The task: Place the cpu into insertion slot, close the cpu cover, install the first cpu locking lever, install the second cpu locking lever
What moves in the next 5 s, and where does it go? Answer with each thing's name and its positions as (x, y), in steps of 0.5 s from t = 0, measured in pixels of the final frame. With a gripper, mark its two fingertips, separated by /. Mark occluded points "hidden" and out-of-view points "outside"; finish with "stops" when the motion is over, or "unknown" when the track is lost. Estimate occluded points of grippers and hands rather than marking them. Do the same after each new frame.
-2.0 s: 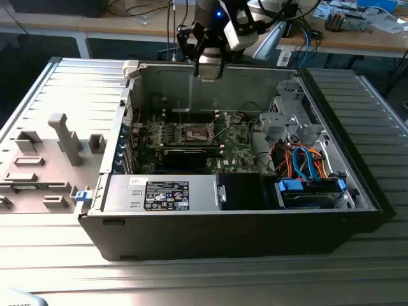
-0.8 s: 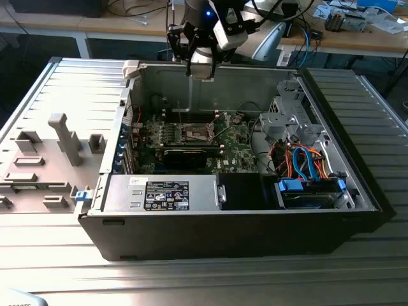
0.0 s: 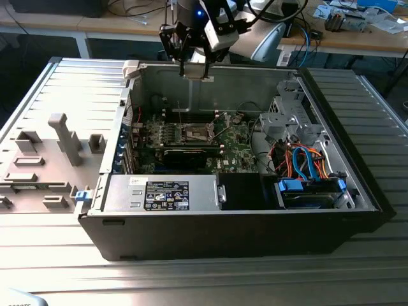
silver square CPU: (194, 71) (192, 72) (192, 74) (191, 76) (191, 77) (191, 79) (191, 81) (191, 83) (191, 86) (191, 88) (191, 90)
gripper: (203, 79)/(183, 78) (201, 80)/(181, 79) (201, 82)/(180, 81) (200, 84)/(180, 83) (201, 86)/(180, 85) (201, 88)/(180, 87) (200, 89)/(180, 88) (200, 91)/(181, 90) (200, 93)/(181, 92) (200, 95)/(181, 94) (200, 97)/(181, 96)

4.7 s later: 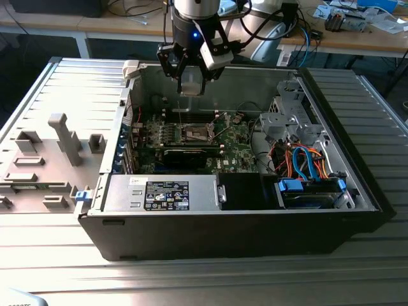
silver square CPU: (191, 89) (191, 91) (191, 92) (191, 93) (191, 94) (191, 96) (191, 97) (191, 98) (191, 99) stops
gripper: (200, 96)/(181, 95) (200, 98)/(181, 97) (200, 100)/(181, 99) (200, 100)/(181, 99) (200, 101)/(181, 100) (200, 102)/(181, 102) (200, 103)/(181, 103) (200, 105)/(181, 104) (200, 106)/(181, 105) (200, 108)/(181, 107) (200, 109)/(181, 109)

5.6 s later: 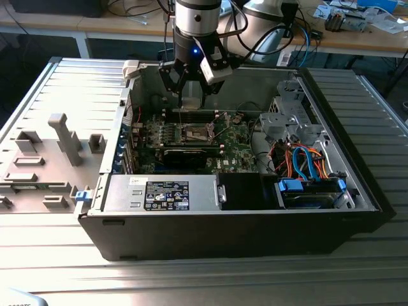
silver square CPU: (191, 103) (192, 104) (193, 105) (194, 106) (194, 107) (194, 108) (194, 109) (194, 110) stops
gripper: (201, 110)/(182, 110) (201, 111)/(182, 110) (202, 112)/(183, 111) (203, 113)/(184, 112) (203, 114)/(184, 113) (203, 114)/(184, 114) (203, 115)/(184, 114) (203, 116)/(185, 115) stops

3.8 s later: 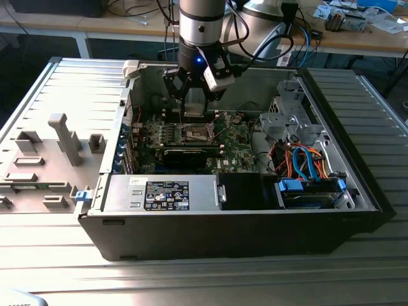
silver square CPU: (194, 110) (194, 111) (194, 112) (194, 113) (194, 114) (194, 115) (194, 116) (194, 118) (194, 119) stops
gripper: (203, 116)/(185, 115) (203, 117)/(185, 116) (204, 118)/(185, 117) (204, 119)/(185, 118) (204, 120)/(185, 119) (204, 121)/(185, 120) (204, 123)/(185, 122) (203, 125)/(185, 124) (203, 126)/(185, 125) (203, 128)/(185, 127) (204, 130)/(186, 129)

